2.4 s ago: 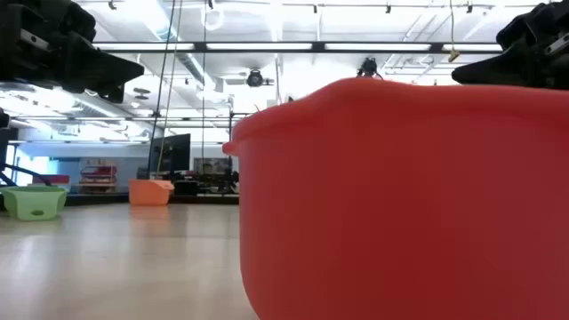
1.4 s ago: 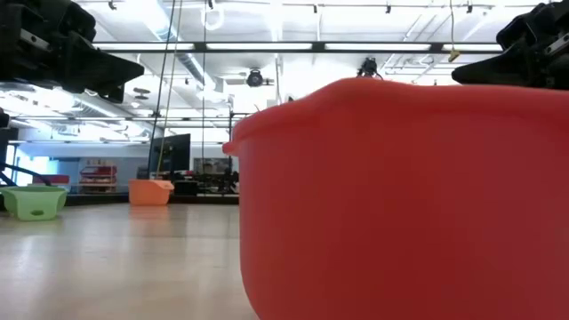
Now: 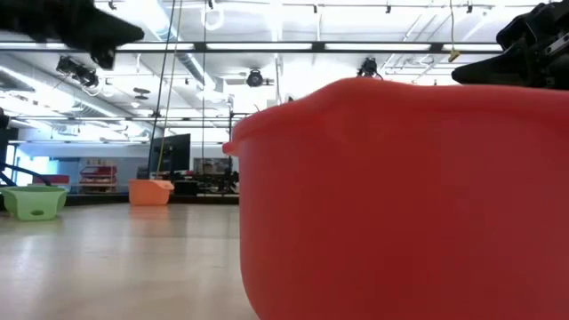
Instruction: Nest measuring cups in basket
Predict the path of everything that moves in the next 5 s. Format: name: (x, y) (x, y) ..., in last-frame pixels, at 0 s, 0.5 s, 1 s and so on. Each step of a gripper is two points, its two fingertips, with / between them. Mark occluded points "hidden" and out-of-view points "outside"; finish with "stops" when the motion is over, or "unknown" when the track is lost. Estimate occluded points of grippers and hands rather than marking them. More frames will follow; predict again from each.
orange measuring cup: (150, 192) (150, 192) (150, 192) (150, 192) (150, 192) (151, 192) (156, 191) (173, 186) (189, 180) (201, 185) (189, 193)
robot's left gripper: (144, 37)/(143, 35) (131, 39)/(131, 39) (143, 74)/(148, 74) (157, 120)/(166, 121) (171, 159)/(182, 160) (165, 178)/(175, 180) (169, 191)/(179, 193) (174, 195)/(175, 196) (184, 171)/(184, 171) (217, 186)/(217, 185) (206, 194)/(210, 194)

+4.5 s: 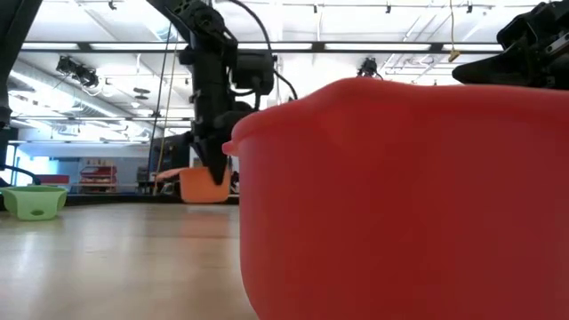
orange measuring cup: (201, 185) (189, 193) (196, 193) stops
robot's left gripper: (217, 186)/(217, 185) (206, 194)/(210, 194) (223, 151)/(228, 149) (278, 49)/(282, 42) outside outside outside outside (121, 17)/(125, 11) stops
robot's right gripper: (455, 75)/(453, 77) (455, 75)/(453, 77) (455, 75)/(453, 77) (455, 75)/(453, 77) (455, 62)/(452, 65) (455, 21)/(452, 24) (429, 30)/(428, 33) (367, 49)/(370, 58) (302, 90)/(311, 100) (293, 149)/(304, 155) (311, 167)/(321, 171)

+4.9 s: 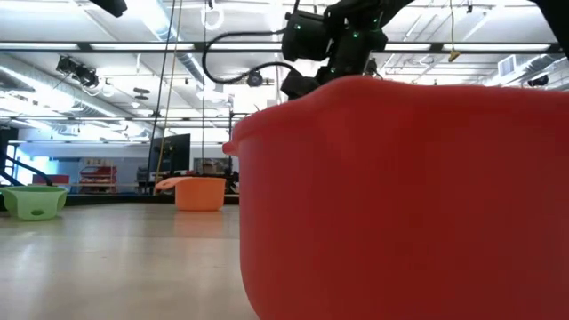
orange measuring cup: (196, 193) (196, 193) (196, 193) (196, 193) (196, 193) (199, 193) (214, 192) (224, 191) stops
blue measuring cup: hidden hidden hidden (247, 74) (220, 113) (200, 147) (212, 155) (222, 160) (226, 155) (232, 149) (238, 148)
robot's left gripper: (121, 17)/(125, 12) (122, 16)/(126, 11) (121, 17)/(126, 11) (117, 14)/(120, 8) (108, 9)/(111, 1) stops
robot's right gripper: (310, 163)/(319, 167) (315, 201)/(324, 203) (300, 177)/(301, 177) (252, 94)/(252, 94) (217, 117)/(217, 118) (209, 170)/(210, 170) (229, 184)/(229, 184) (229, 183)/(236, 187) (229, 174)/(230, 175) (261, 165)/(262, 166) (257, 165)/(260, 167)

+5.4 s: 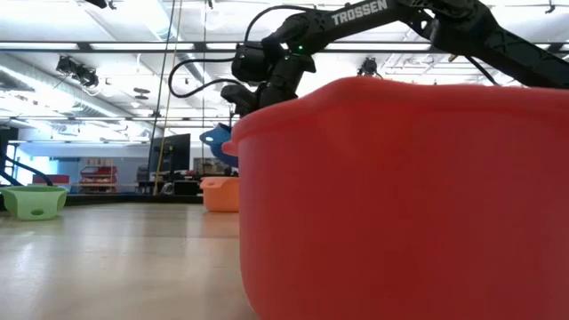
blue measuring cup: (230, 148) (226, 155) (230, 154) (230, 156) (223, 187) stops
robot's left gripper: (107, 9)/(109, 1) (107, 9)/(109, 1) (107, 9)/(109, 1) (104, 10)/(105, 1) (101, 10)/(103, 2) (91, 10)/(90, 1) (92, 4)/outside outside outside outside (256, 48)/(245, 3)
robot's right gripper: (246, 160)/(249, 162) (242, 159)/(249, 163) (240, 157)/(248, 162) (241, 158)/(248, 162) (238, 154)/(247, 161) (249, 137)/(250, 138) (296, 41)/(296, 41) outside outside outside outside

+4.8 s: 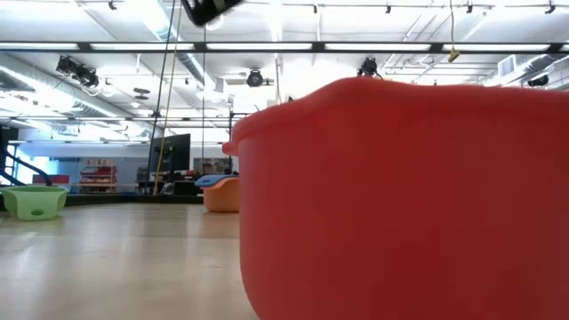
red measuring cup: (418, 206) (418, 206) (418, 206) (302, 206) (293, 155) (197, 62) (199, 63) (200, 64) (201, 65) (215, 59) (230, 53)
robot's left gripper: outside (268, 114)/(262, 68) (298, 144)/(296, 95) (317, 246)/(322, 227) (296, 242)/(297, 241) (213, 121)/(212, 120) (194, 71)/(194, 71) (210, 93)/(210, 92) (219, 79)/(219, 79) (240, 66)/(240, 66) (260, 52)/(259, 52)
robot's right gripper: outside outside outside outside outside outside outside outside (288, 6)/(289, 16) (276, 13)/(278, 28) (277, 7)/(278, 23)

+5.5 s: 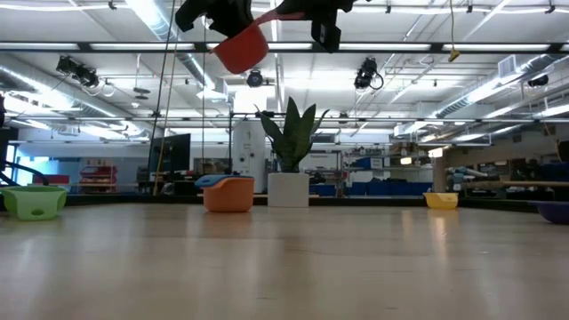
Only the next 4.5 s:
red measuring cup: (244, 47) (243, 43) (245, 41) (236, 52) (218, 71) (235, 88) (236, 111) (231, 128) (229, 140) (227, 152)
robot's left gripper: (261, 48)/(261, 49) (264, 41)/(259, 45) (255, 23)/(250, 33) outside outside outside stops
robot's right gripper: (279, 13)/(279, 15) (278, 13)/(278, 14) (278, 20)/(278, 21) (278, 34)/(278, 35) (216, 45)/(216, 46) (232, 72)/(232, 72) (230, 88)/(231, 89) (223, 103)/(223, 103) (222, 114)/(222, 115) (222, 123)/(225, 129)

